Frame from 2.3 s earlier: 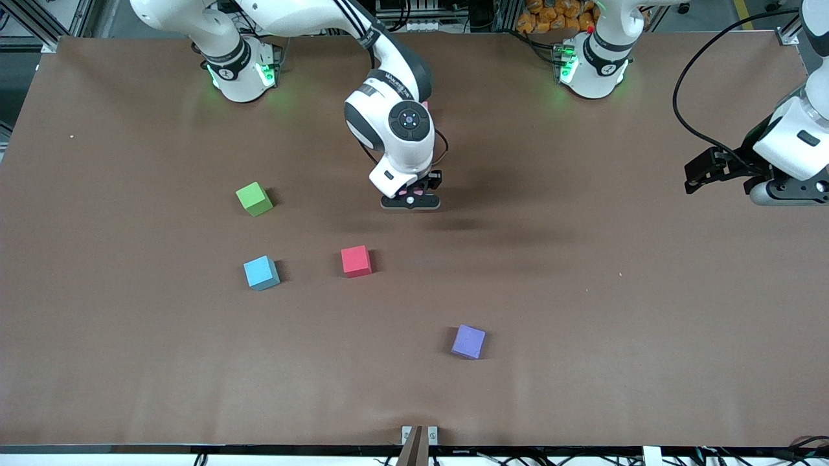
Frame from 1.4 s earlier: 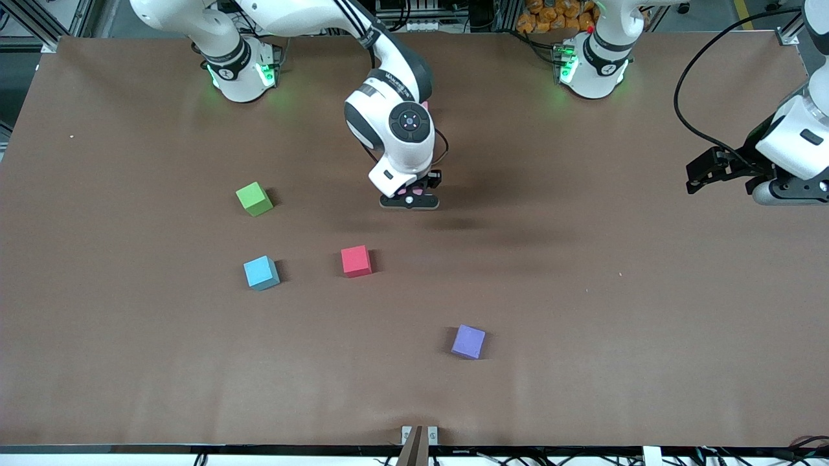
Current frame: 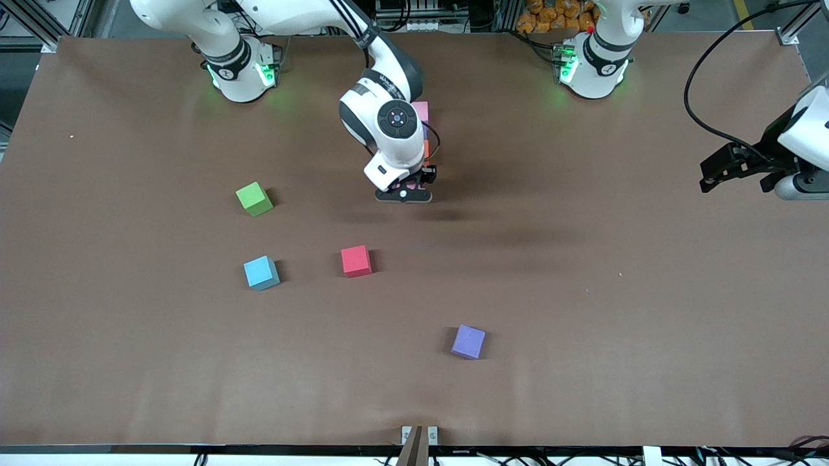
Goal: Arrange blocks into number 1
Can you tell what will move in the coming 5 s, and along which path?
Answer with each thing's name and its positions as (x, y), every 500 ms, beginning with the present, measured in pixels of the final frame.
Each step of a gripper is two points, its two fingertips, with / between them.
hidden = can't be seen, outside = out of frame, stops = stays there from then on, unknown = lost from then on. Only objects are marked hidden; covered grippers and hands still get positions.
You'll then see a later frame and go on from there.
robot's left gripper: (704, 189)/(760, 188) (701, 187)/(756, 186) (687, 186)/(739, 187) (678, 183)/(731, 185) stops
robot's right gripper: (398, 184)/(418, 185) (404, 178)/(424, 179) (407, 170)/(426, 170) (404, 170)/(424, 170) (398, 170)/(429, 170) (392, 181)/(426, 181) (344, 227)/(381, 223) (322, 250)/(357, 243) (329, 266)/(363, 260) (335, 268)/(366, 262) (342, 268)/(374, 263)

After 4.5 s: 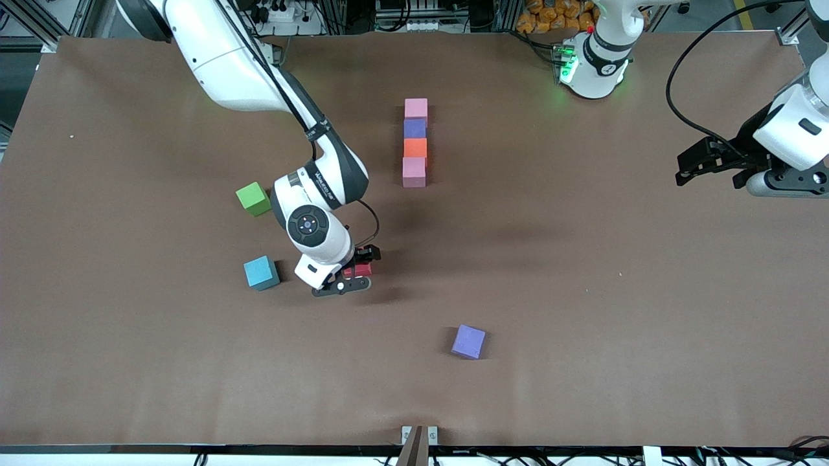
red block: (356, 261) (358, 261) (361, 261) (368, 259) (389, 243) (405, 223) (412, 211) (413, 205) (412, 200) (413, 197) (414, 194)
robot's right gripper: (335, 268)/(366, 262) (342, 268)/(374, 264) (347, 265)/(378, 260) (355, 264)/(376, 260) (381, 240)/(402, 238) (395, 218)/(415, 218) (399, 209)/(419, 208) (402, 204)/(422, 204) stops

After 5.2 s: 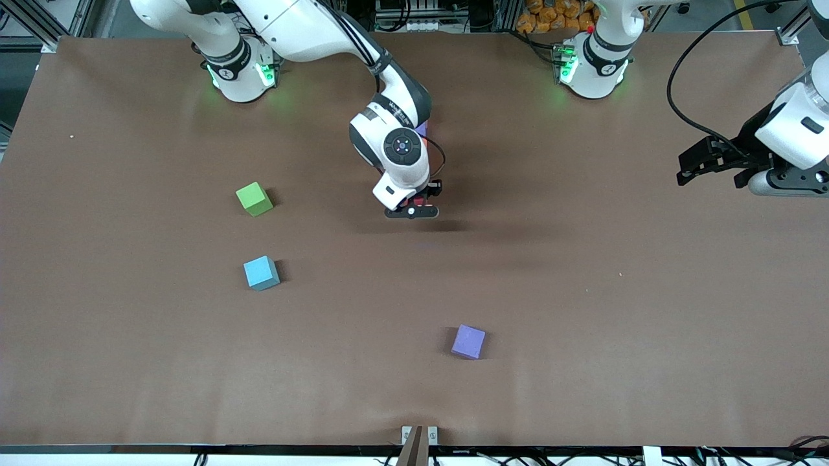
robot's right gripper: (405, 198)/(424, 197) (404, 196)/(424, 196) (395, 194)/(428, 194) (380, 196)/(418, 198) (311, 209)/(354, 211) (225, 205)/(272, 211) (109, 182)/(161, 183) (70, 167)/(122, 166) (64, 167)/(116, 167) (56, 168)/(107, 168) (57, 170)/(109, 170)

